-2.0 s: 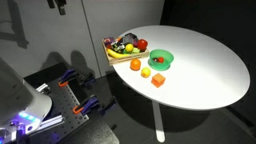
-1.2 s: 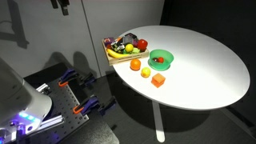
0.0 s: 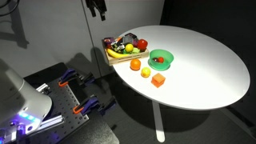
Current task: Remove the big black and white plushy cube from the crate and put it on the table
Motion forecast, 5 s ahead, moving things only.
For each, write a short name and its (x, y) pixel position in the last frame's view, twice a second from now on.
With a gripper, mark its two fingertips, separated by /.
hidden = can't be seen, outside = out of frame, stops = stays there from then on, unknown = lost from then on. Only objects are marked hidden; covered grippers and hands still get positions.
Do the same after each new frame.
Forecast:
black and white plush cube: (118, 45) (118, 45) (118, 45) (118, 45) (118, 45) (118, 45) (118, 45) (118, 45) (118, 43) (120, 41) (123, 39)
gripper: (103, 21)/(95, 17) (112, 25)/(103, 22) (112, 25)/(104, 23) (112, 27)/(104, 25) (115, 32)/(107, 30) (118, 35)/(110, 33) (120, 39)/(113, 37) (121, 42)/(114, 40) (121, 40)/(119, 40) (122, 34)/(122, 34) (126, 31)/(125, 31)

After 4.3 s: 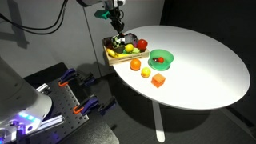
black and white plush cube: (118, 41) (122, 39) (126, 38) (129, 36) (130, 38) (132, 45) (137, 51) (142, 55) (143, 57) (144, 60) (144, 61)
gripper: (121, 36)/(121, 36) (125, 32)/(124, 31) (127, 33)/(127, 33) (131, 31)/(131, 30) (132, 32)/(132, 32) (135, 40)/(134, 39) (140, 46)/(140, 46) (146, 48)/(146, 48) (150, 49)/(149, 49) (148, 50)/(147, 48) (148, 45)/(146, 40)

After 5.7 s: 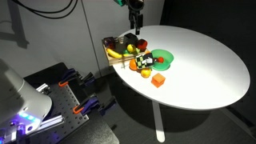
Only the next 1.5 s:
gripper: (137, 35)/(133, 30) (128, 29)/(120, 24) (126, 22)/(118, 17) (124, 13)/(117, 9)

